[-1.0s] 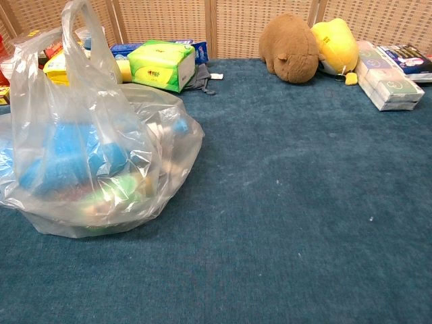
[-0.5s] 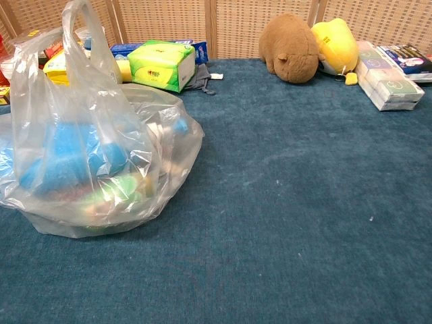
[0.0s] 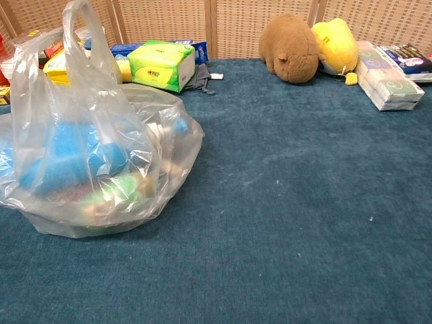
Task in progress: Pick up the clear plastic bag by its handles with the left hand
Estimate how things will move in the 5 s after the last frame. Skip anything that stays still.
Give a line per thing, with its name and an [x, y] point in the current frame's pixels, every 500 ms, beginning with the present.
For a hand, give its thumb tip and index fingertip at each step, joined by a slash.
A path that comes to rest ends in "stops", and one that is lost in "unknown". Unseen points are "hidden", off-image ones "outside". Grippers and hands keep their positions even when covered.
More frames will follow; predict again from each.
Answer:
clear plastic bag with groceries: [95, 144] [95, 144] [94, 144] [95, 143] [97, 143] [102, 140] [111, 135] [112, 128] [107, 130] [109, 131] [113, 127]
left robot hand: outside outside outside [46, 40]/[76, 54] [100, 26]/[130, 35] [148, 20]/[176, 30] [185, 18]/[215, 30] outside outside [171, 20]/[217, 24] outside

